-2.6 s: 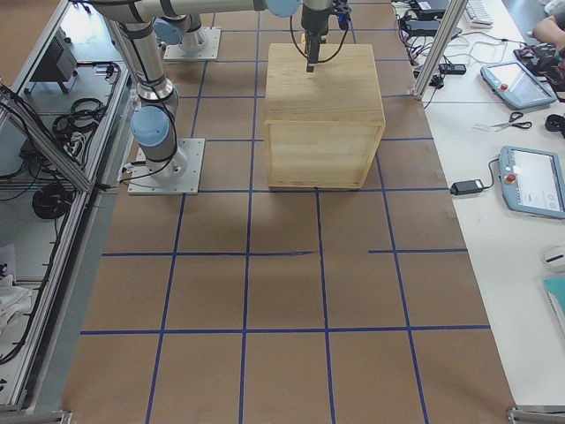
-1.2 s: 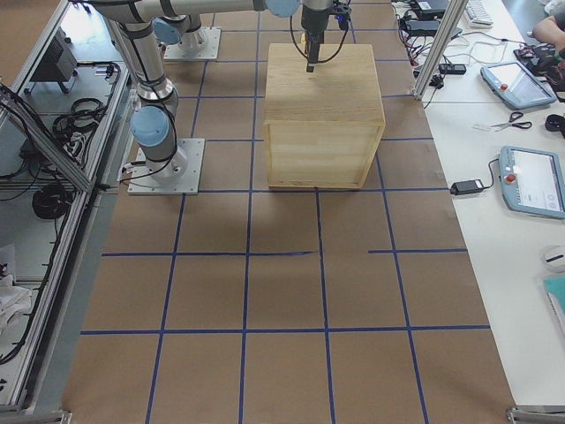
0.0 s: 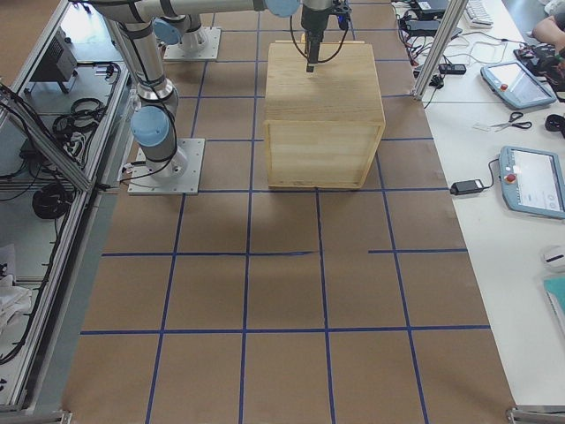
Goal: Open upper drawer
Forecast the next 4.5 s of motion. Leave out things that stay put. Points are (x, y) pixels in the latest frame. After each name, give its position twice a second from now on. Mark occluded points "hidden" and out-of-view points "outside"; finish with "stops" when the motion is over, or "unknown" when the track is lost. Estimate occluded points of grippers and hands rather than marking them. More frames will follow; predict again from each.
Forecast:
wooden upper drawer: (321, 80) (321, 71) (320, 62) (320, 59) stops

